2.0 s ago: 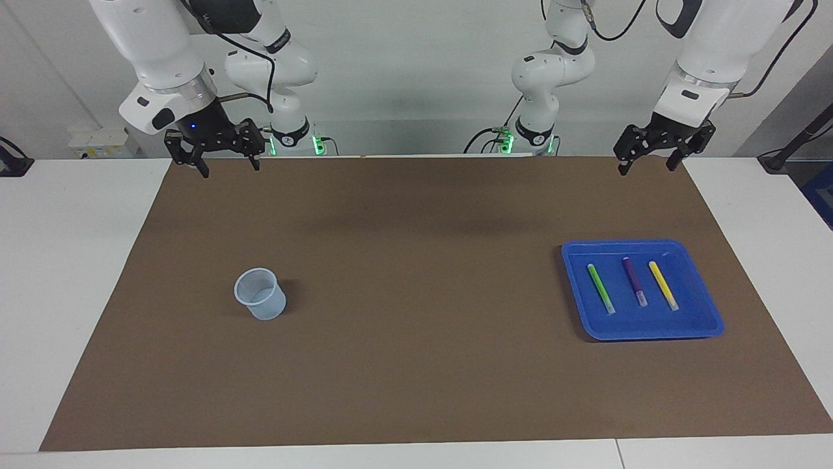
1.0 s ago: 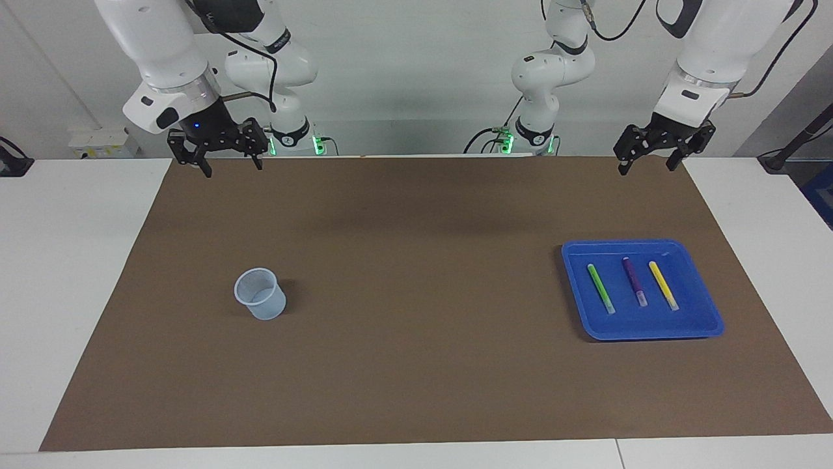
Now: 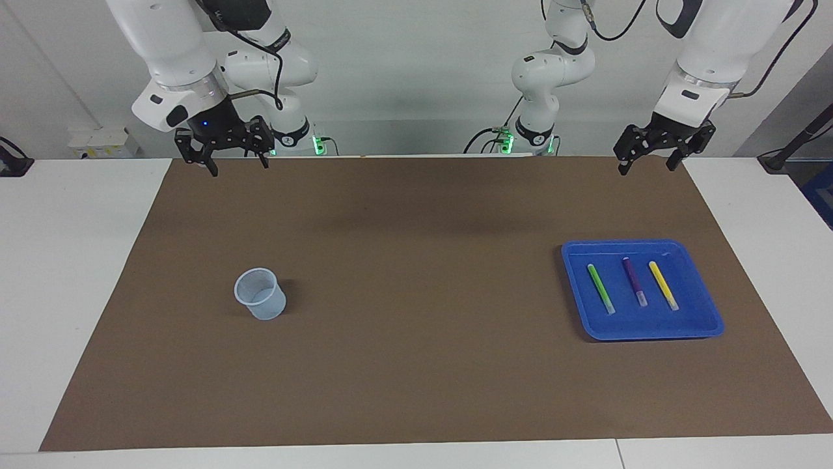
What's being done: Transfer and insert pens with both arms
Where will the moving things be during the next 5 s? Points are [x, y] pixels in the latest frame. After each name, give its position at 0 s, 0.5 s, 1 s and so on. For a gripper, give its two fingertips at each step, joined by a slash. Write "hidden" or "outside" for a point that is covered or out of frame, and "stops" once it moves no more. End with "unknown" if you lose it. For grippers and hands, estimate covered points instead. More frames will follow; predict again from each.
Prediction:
robot's left gripper: [625, 171]/[670, 167] [625, 171]/[669, 167] [625, 171]/[669, 167] [625, 171]/[669, 167] [625, 171]/[669, 167] [625, 171]/[669, 167] [625, 171]/[669, 166] [644, 171]/[683, 166] [653, 192]/[689, 186] [665, 237]/[699, 232] [667, 270]/[701, 265]
robot's right gripper: [251, 173]/[296, 160] [308, 169]/[352, 155] [353, 172]/[395, 160] [387, 175]/[428, 164] [407, 175]/[448, 164] [423, 175]/[462, 165] [440, 176]/[479, 164] [446, 173]/[486, 161] stops

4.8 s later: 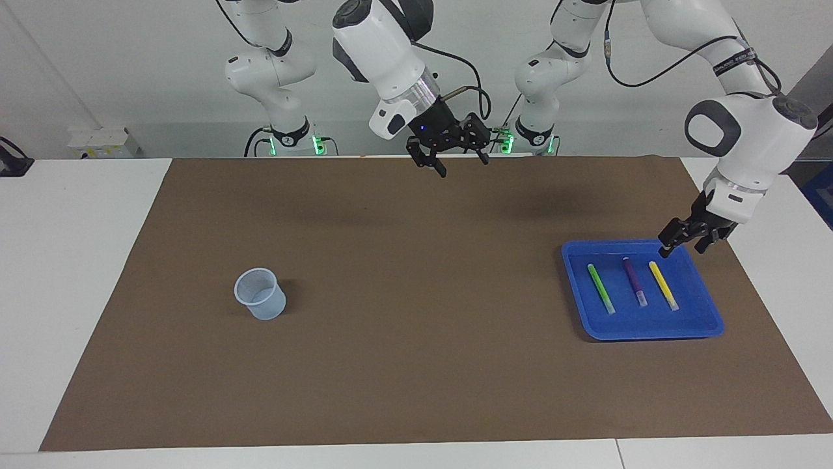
yellow pen: [664, 285] [664, 285] [664, 285] [664, 285] [663, 285] [662, 285] [662, 285] [677, 276] [660, 235] [634, 188] [577, 186]
robot's left gripper: [666, 255]/[700, 250] [672, 281]/[704, 276] [668, 289]/[692, 286] [665, 294]/[685, 292] [659, 293]/[676, 291] [662, 293]/[670, 292] [663, 293]/[669, 292] [680, 284]/[686, 284] [672, 257]/[678, 256] [637, 197]/[641, 195] [572, 192]/[575, 189]

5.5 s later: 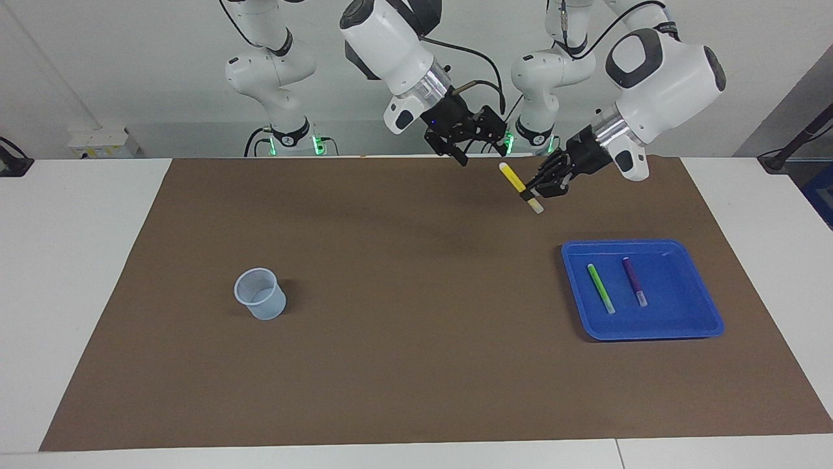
yellow pen: [521, 188] [508, 186] [496, 185] [494, 183] [493, 182] [493, 182] [492, 182] [481, 183] [452, 193] [389, 212] [294, 244]
robot's left gripper: [526, 198]/[526, 194] [505, 199]/[505, 193] [500, 194]/[499, 189] [498, 193]/[498, 188] [498, 193]/[498, 188] [498, 193]/[498, 188] [498, 194]/[498, 188] [524, 202]/[530, 180] [559, 204]/[582, 191] [604, 218]/[638, 215] [623, 251]/[659, 248]
robot's right gripper: [467, 162]/[504, 153] [471, 165]/[508, 156] [470, 179]/[503, 169] [479, 184]/[502, 177] [480, 182]/[502, 175] [488, 180]/[496, 178] [489, 180]/[496, 178] [484, 179]/[491, 177] [436, 197]/[443, 194] [364, 219]/[372, 215] [289, 244]/[295, 239]

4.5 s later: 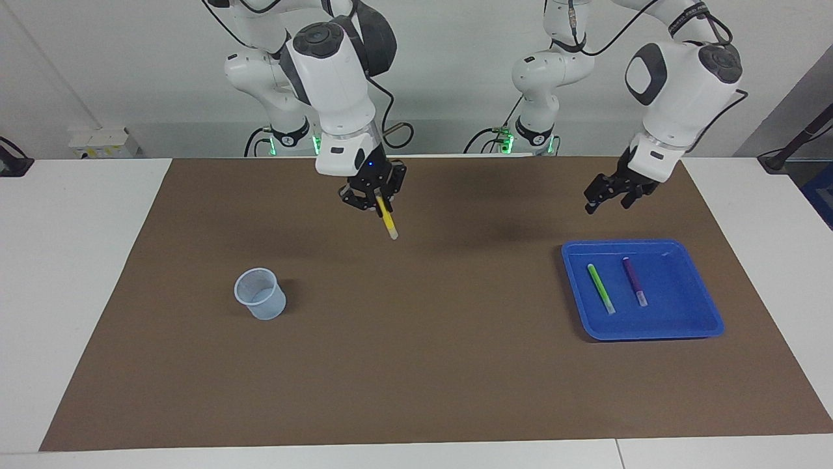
yellow pen: [385, 214] [289, 246] [269, 265] [255, 280] [264, 290] [266, 292] [267, 294] [260, 298] stops
purple pen: [634, 281] [634, 281] [634, 281] [634, 281] [634, 281] [634, 281] [634, 281] [636, 281] [636, 279] [638, 265] [627, 225]
robot's left gripper: [606, 220]/[640, 217] [624, 252]/[661, 249] [640, 278]/[673, 274] [638, 295]/[667, 293] [637, 293]/[663, 291] [633, 292]/[656, 290] [635, 293]/[651, 292] [637, 293]/[646, 292] [639, 292]/[645, 292] [645, 280]/[650, 279] [633, 241]/[638, 239]
robot's right gripper: [360, 220]/[368, 216] [285, 245]/[292, 240] [257, 271]/[262, 266] [249, 279]/[255, 274] [247, 282]/[258, 271] [253, 273]/[283, 245] [319, 227]/[354, 204] [347, 215]/[384, 193] [384, 197]/[422, 179] [400, 188]/[437, 174] [416, 180]/[452, 169]

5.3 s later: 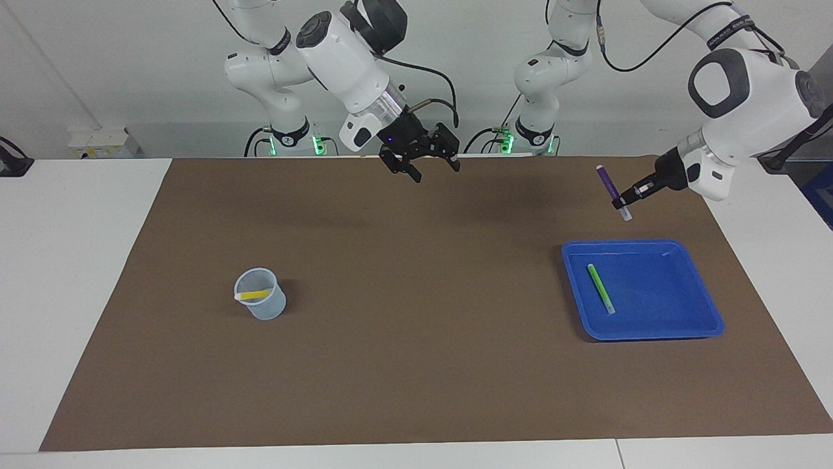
purple pen: [613, 193] [567, 178] [518, 185] [483, 189] [474, 190] stops
robot's left gripper: [617, 206]/[621, 204] [572, 191]/[575, 187] [521, 200]/[523, 196] [485, 204]/[485, 199] stops
robot's right gripper: [421, 179]/[457, 168] [434, 171]/[467, 164] [443, 169]/[474, 165] [447, 169]/[475, 164] [448, 174]/[473, 169] [455, 175]/[469, 172] [456, 175]/[468, 173] [456, 182]/[469, 179] stops

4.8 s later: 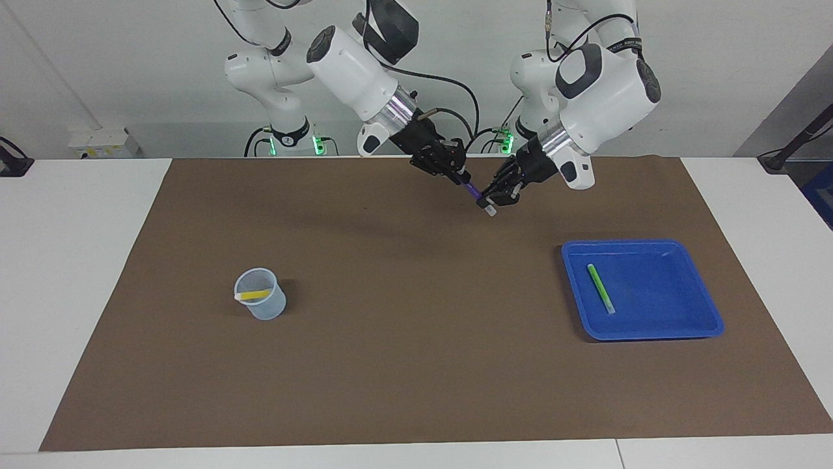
purple pen: [472, 191] [468, 193] [421, 210] [354, 231] [278, 261] [249, 278] [254, 294] stops
robot's left gripper: [481, 206]/[481, 201] [491, 212]/[494, 189] [517, 211]/[530, 190] [540, 211]/[564, 198] [566, 224]/[599, 216] [599, 269]/[633, 262] [603, 289]/[634, 283] [601, 297]/[630, 293] [596, 296]/[621, 293] stops
robot's right gripper: [462, 181]/[468, 180] [460, 182]/[467, 180] [410, 204]/[418, 201] [329, 232]/[336, 227] [262, 258]/[267, 252] [242, 276]/[247, 270] [238, 281]/[256, 262] [276, 230]/[312, 206] [279, 198]/[319, 179] [307, 193]/[347, 174] [349, 192]/[390, 174]

